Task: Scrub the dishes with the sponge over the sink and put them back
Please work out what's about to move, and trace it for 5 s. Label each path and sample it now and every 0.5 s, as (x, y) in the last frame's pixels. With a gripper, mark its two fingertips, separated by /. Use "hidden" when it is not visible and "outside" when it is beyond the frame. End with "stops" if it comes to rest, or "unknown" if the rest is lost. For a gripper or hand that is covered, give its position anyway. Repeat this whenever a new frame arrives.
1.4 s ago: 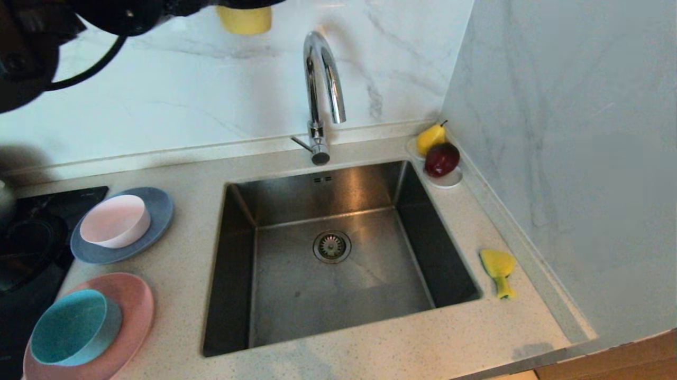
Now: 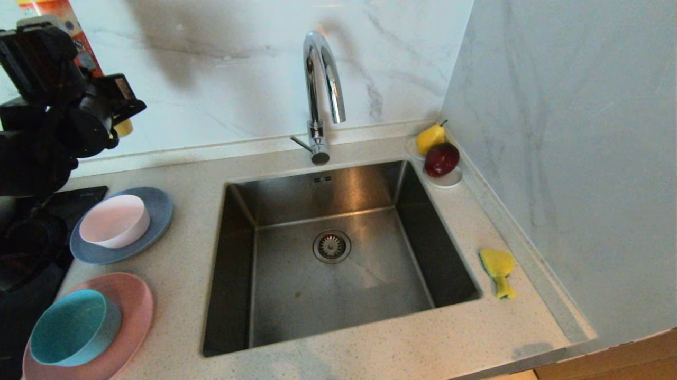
yellow dish soap bottle: (81, 63) (115, 86) (149, 108) (180, 125) (185, 133) (184, 134) (184, 134) (185, 138) stops
robot's left gripper: (77, 92)/(112, 85) (123, 136)/(151, 129) (154, 147)/(179, 140) (171, 149)/(194, 141) (180, 156)/(201, 148) (179, 155)/(199, 147) (176, 154)/(197, 145) (178, 158)/(198, 149) (178, 157)/(199, 149) (172, 158)/(202, 145) (158, 142)/(197, 125)

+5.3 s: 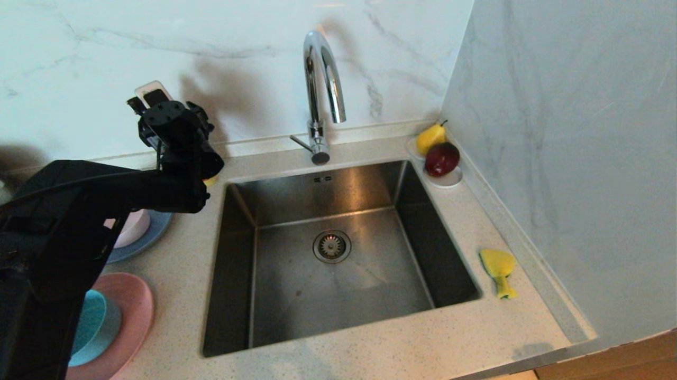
robot's left gripper: (143, 124)/(186, 105) (94, 75)/(151, 52) outside outside outside outside outside outside outside outside (78, 183)/(78, 183)

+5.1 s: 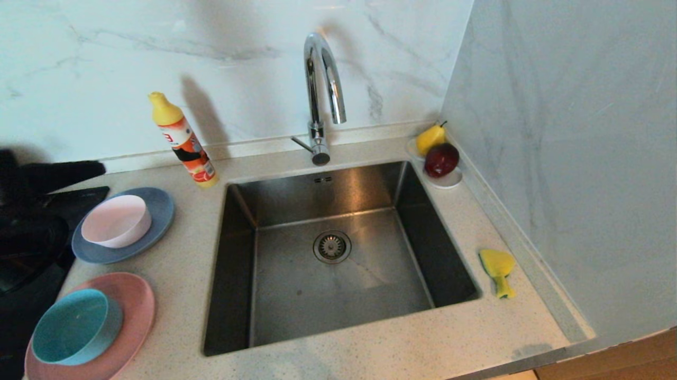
robot's left gripper: (99, 168)/(100, 168) (203, 149)/(203, 149) (236, 147)/(236, 147) (259, 140)/(259, 139) (274, 131)/(274, 131) (279, 128)/(280, 128) (282, 130)/(283, 129) (285, 128)/(286, 128) (292, 132)/(293, 131) (292, 135)/(292, 135) (294, 148)/(294, 147)

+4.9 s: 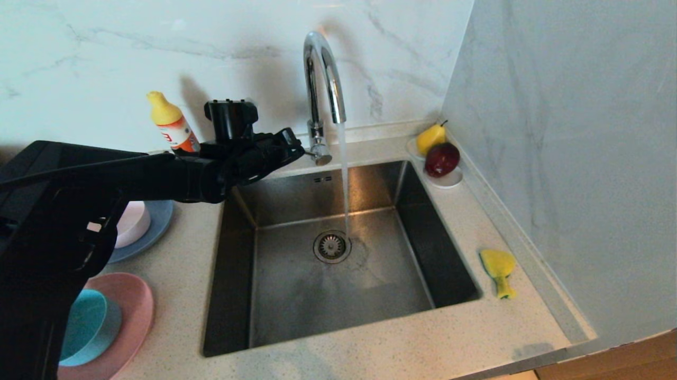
robot's left gripper: (294, 146)/(294, 146) (293, 152)/(293, 151) (263, 106)/(264, 106) (147, 54)/(148, 54) outside outside outside stops

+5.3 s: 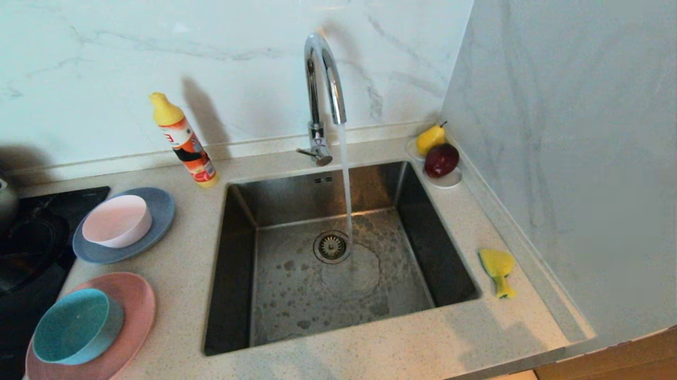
robot's right gripper: outside outside outside (621, 239)/(621, 238) (552, 240)/(553, 239) (534, 269)/(535, 269) (523, 289)/(535, 286) (500, 303)/(529, 300) (502, 293)/(503, 293) (489, 285)/(515, 284) (481, 278)/(525, 281)

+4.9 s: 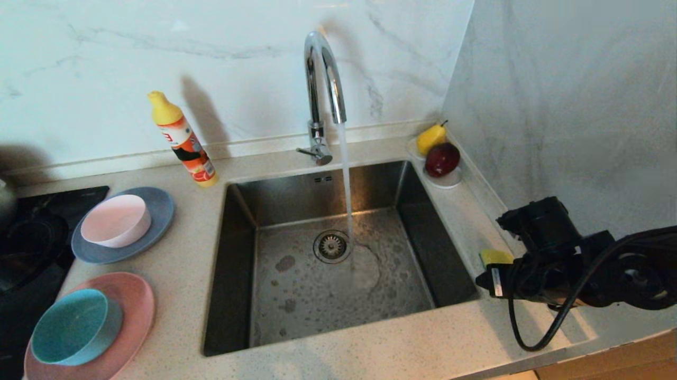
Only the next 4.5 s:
robot's right gripper: (482, 280)/(525, 283) (479, 269)/(528, 275) (475, 268)/(526, 275) (486, 270)/(510, 274) (498, 271)/(499, 272) (492, 270)/(506, 272) (481, 268)/(519, 273) (480, 274)/(528, 281) stops

